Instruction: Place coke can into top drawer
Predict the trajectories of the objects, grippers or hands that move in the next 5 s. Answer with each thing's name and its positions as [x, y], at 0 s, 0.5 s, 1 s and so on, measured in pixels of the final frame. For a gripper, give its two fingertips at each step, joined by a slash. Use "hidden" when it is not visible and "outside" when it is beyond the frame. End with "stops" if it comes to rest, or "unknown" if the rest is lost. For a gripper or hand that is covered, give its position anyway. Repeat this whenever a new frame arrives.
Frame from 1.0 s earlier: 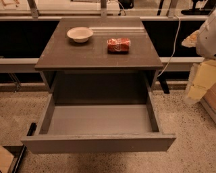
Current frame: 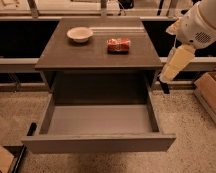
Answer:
red coke can: [119, 45] [119, 45] [119, 45] [119, 45] [119, 45] [119, 45] [117, 45] [115, 44] [117, 41] [124, 38] [119, 43]
robot gripper: [163, 80]/[167, 31] [159, 79]/[165, 33] [142, 72]/[152, 36] [129, 64]/[140, 35] [123, 55]/[135, 30] [117, 54]/[129, 31] [116, 53]/[123, 36] [117, 50]/[120, 39] [120, 47]/[124, 36] [128, 46]/[130, 31] [125, 53]/[126, 32]

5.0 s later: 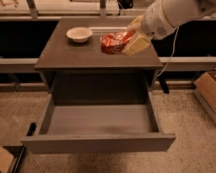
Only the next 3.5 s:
red coke can: [119, 43] [110, 67] [107, 79] [106, 92] [107, 104] [108, 111] stops
robot gripper: [125, 53]/[126, 32] [116, 77]/[116, 57] [113, 88]/[113, 69] [112, 100]/[111, 82] [111, 112]/[111, 96] [111, 119]/[112, 104] stops

